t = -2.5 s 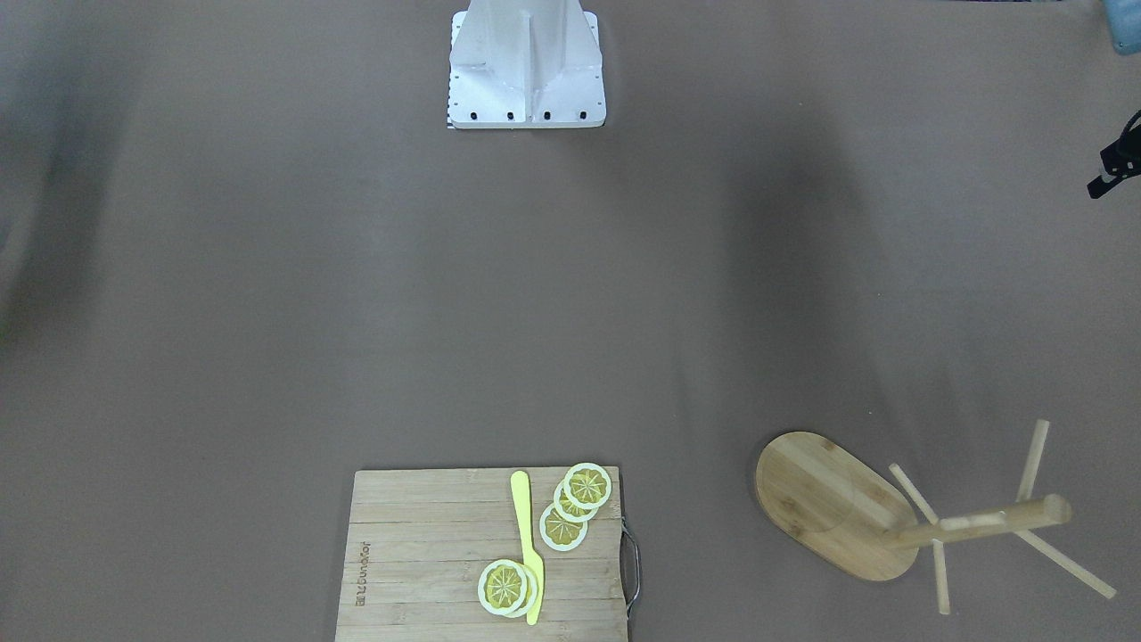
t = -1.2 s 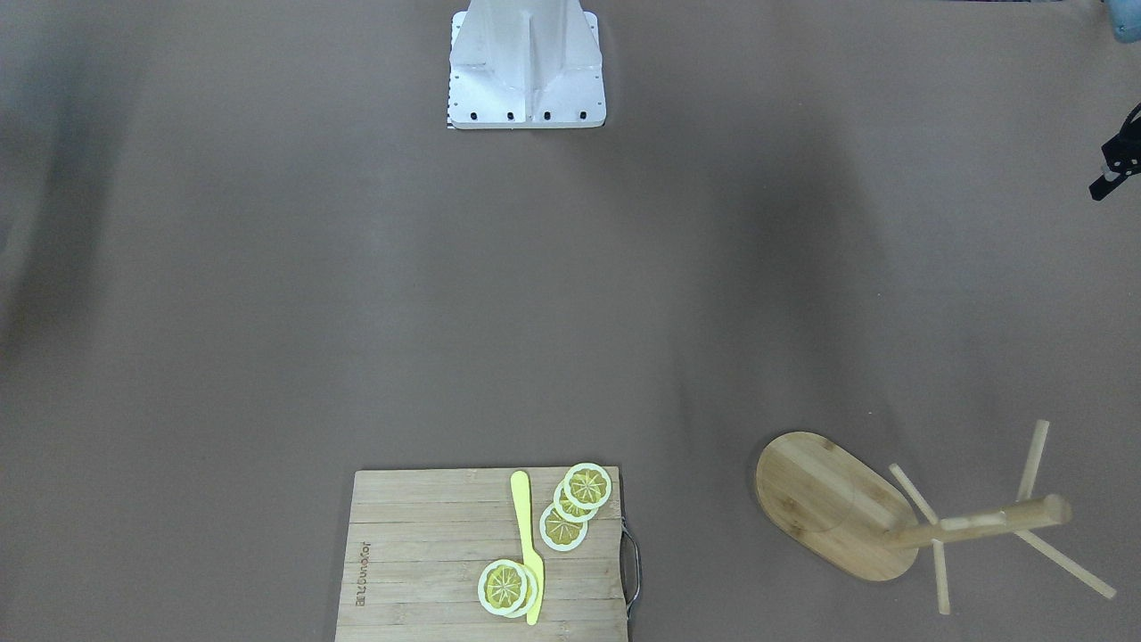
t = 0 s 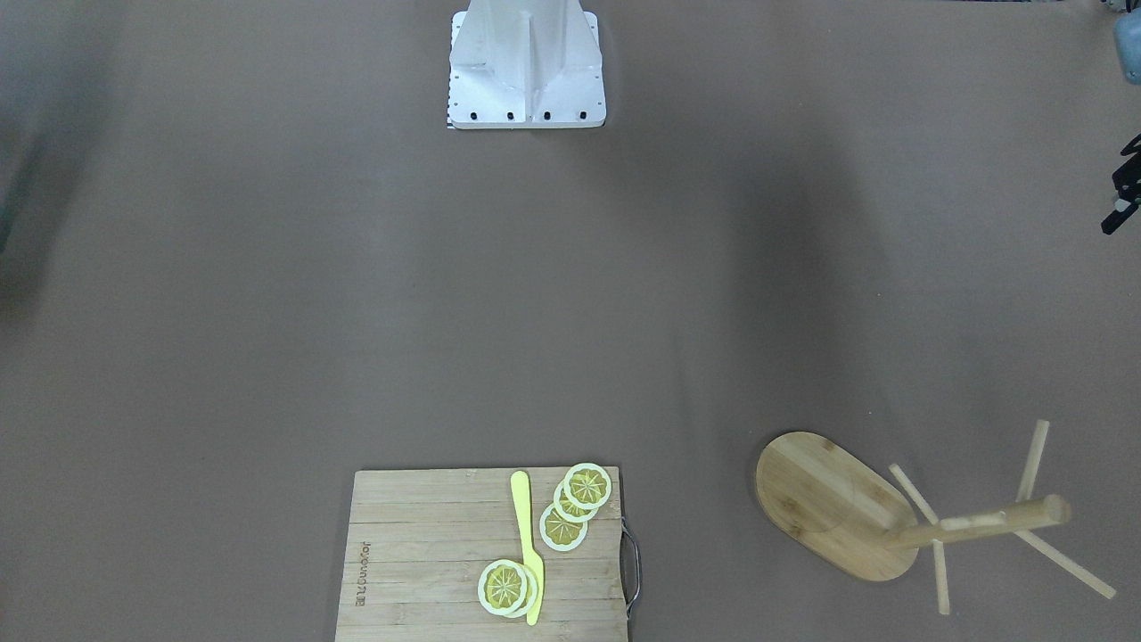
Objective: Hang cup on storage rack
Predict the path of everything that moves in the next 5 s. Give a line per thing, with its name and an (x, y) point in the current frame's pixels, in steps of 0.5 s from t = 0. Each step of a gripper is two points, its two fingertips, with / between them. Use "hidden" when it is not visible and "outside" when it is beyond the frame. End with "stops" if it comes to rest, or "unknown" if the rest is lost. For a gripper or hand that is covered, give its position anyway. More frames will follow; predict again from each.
blue mug with yellow interior: hidden hidden hidden hidden hidden (5, 298) (92, 316) (204, 340) (334, 344) (468, 344) (529, 339)
robot's right gripper: outside outside outside outside outside outside outside (161, 322)/(159, 320) (346, 289)/(344, 286) (471, 306)/(470, 304) (527, 294)/(526, 292)

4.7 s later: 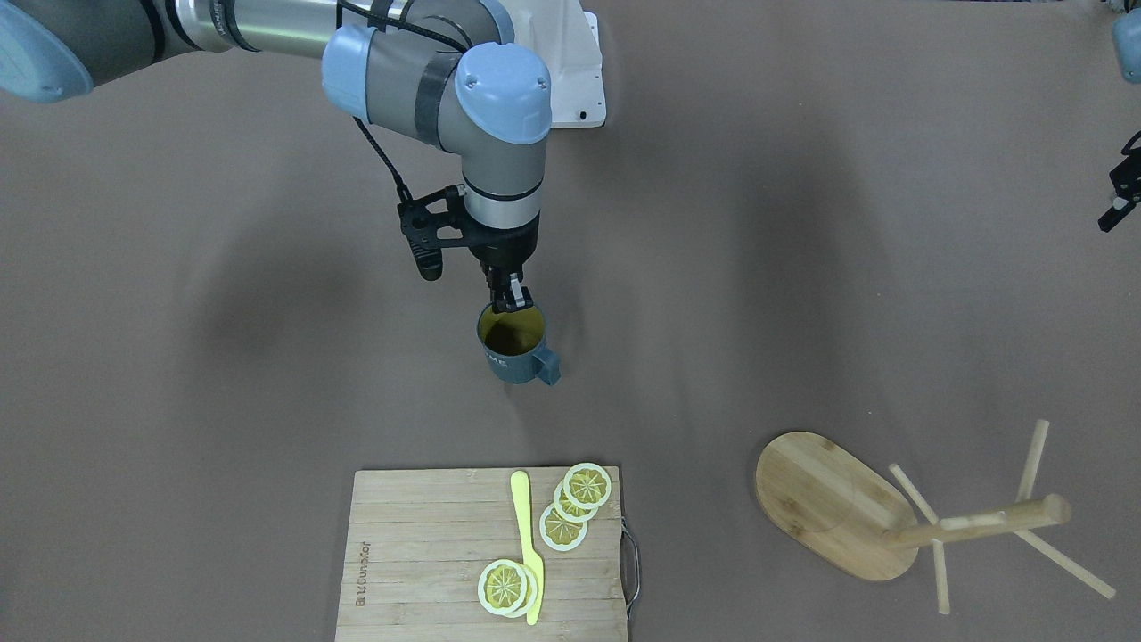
blue mug with yellow interior: (517, 344) (536, 336) (556, 327) (570, 321) stops
robot's left gripper: outside/(1106, 231) outside/(1106, 231) outside/(1106, 228) outside/(1106, 227) outside/(1098, 227) (1117, 268)/(1042, 224) (1040, 279)/(971, 228) (909, 304)/(852, 251) (784, 315)/(737, 264) (740, 363)/(696, 315) (691, 361)/(644, 317)
robot's right gripper: (497, 308)/(496, 306) (541, 290)/(540, 288) (554, 288)/(552, 285) (559, 297)/(548, 278) (553, 327)/(517, 277) (414, 334)/(363, 290) (219, 340)/(146, 313) (17, 318)/outside outside outside outside

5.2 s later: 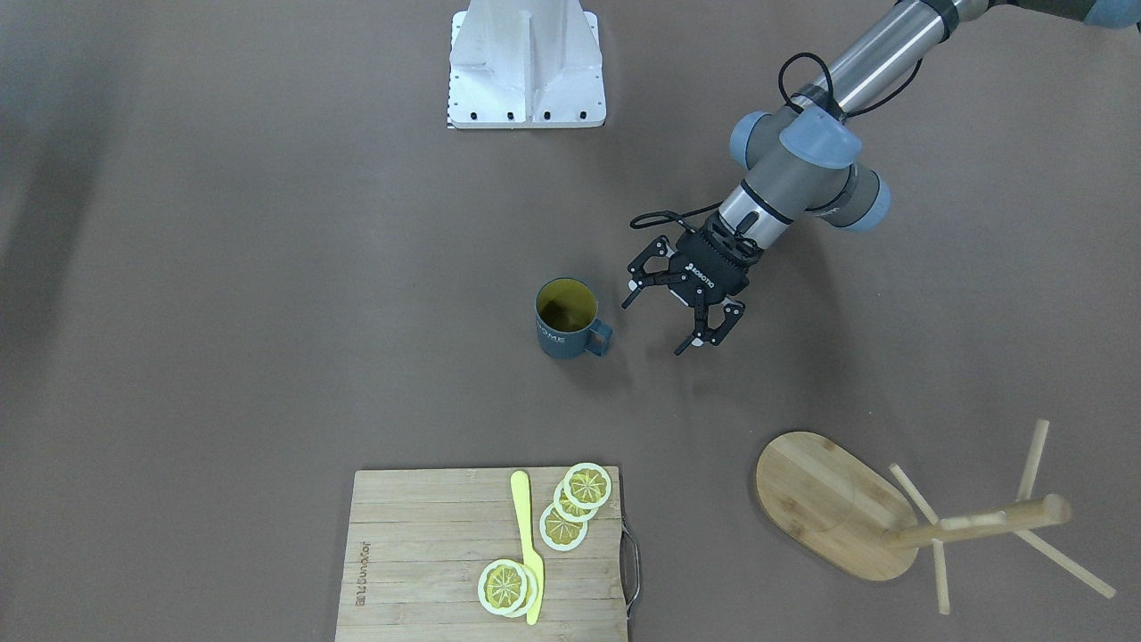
robot's left gripper: (674, 350)/(627, 307) (660, 347)/(611, 306) (654, 347)/(608, 310) (636, 350)/(597, 319) (629, 354)/(598, 328) (626, 354)/(599, 331) (623, 355)/(596, 333) (616, 356)/(593, 337) (606, 354)/(590, 341) (601, 352)/(590, 343) (581, 343)/(579, 341)

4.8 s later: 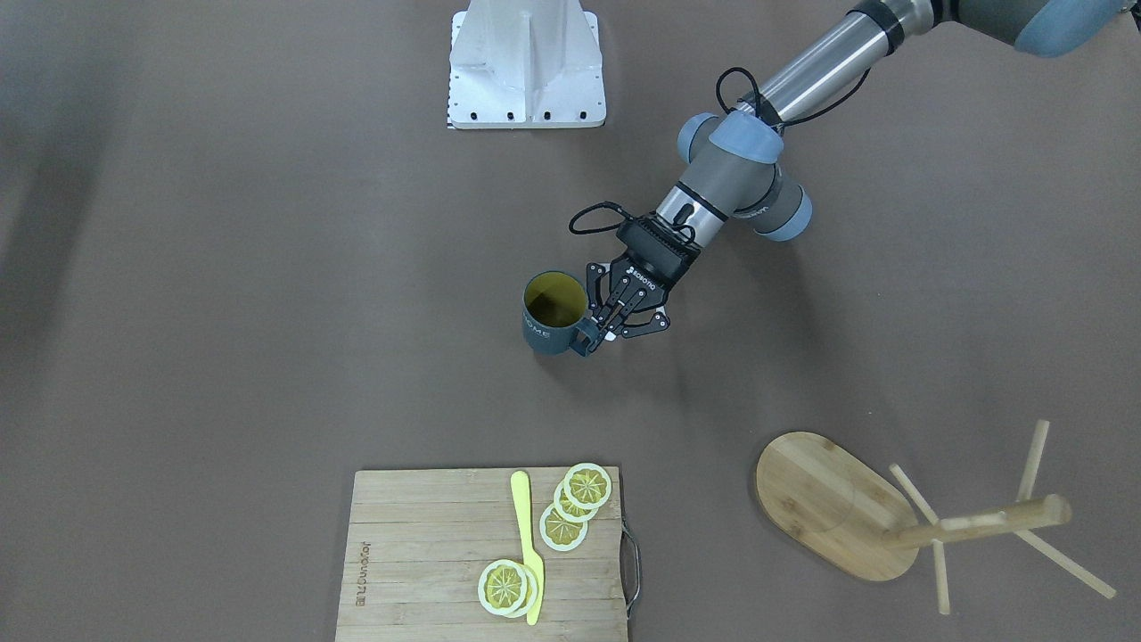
blue mug with yellow interior: (558, 312) (554, 309) (558, 312) (655, 386) (745, 450) (825, 499) (906, 548) (923, 549) (935, 543) (942, 528) (943, 531)
robot's left gripper: (589, 347)/(587, 345) (571, 332)/(569, 331) (573, 322)/(571, 322) (624, 371)/(624, 372) (703, 439)/(705, 440) (788, 494)/(791, 496) (836, 520)/(840, 522) (856, 524)/(859, 526) (864, 518)/(868, 520) (874, 504)/(877, 506) (873, 498)/(876, 499)

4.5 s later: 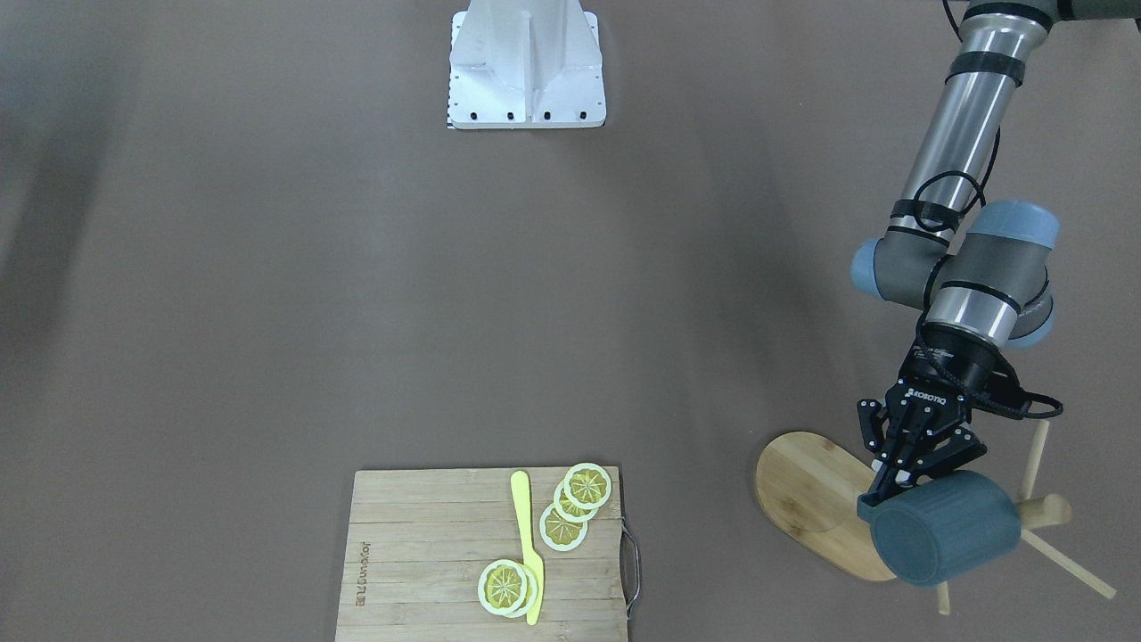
robot's left gripper: (874, 502)/(878, 504) (872, 497)/(875, 499) (854, 487)/(887, 502) (839, 455)/(908, 484) (837, 395)/(909, 411) (814, 299)/(850, 286) (845, 279)/(823, 231) (910, 314)/(857, 262) (1029, 353)/(953, 308) outside/(1084, 336) outside

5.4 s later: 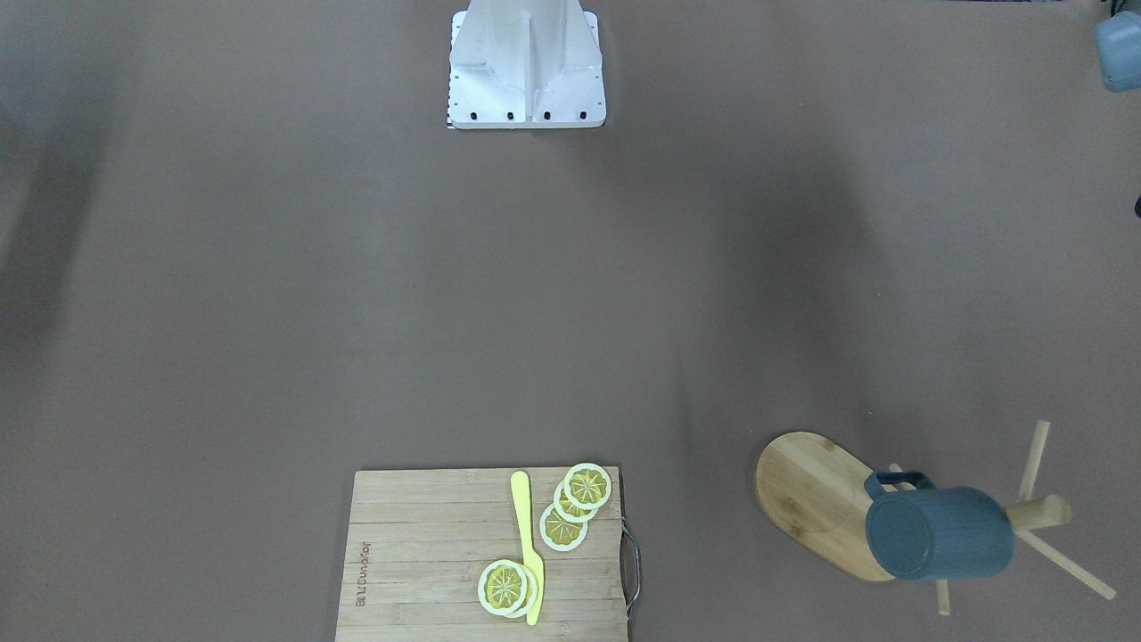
robot's left gripper: outside outside outside outside outside outside outside outside outside outside/(1137, 163) outside/(1134, 164)

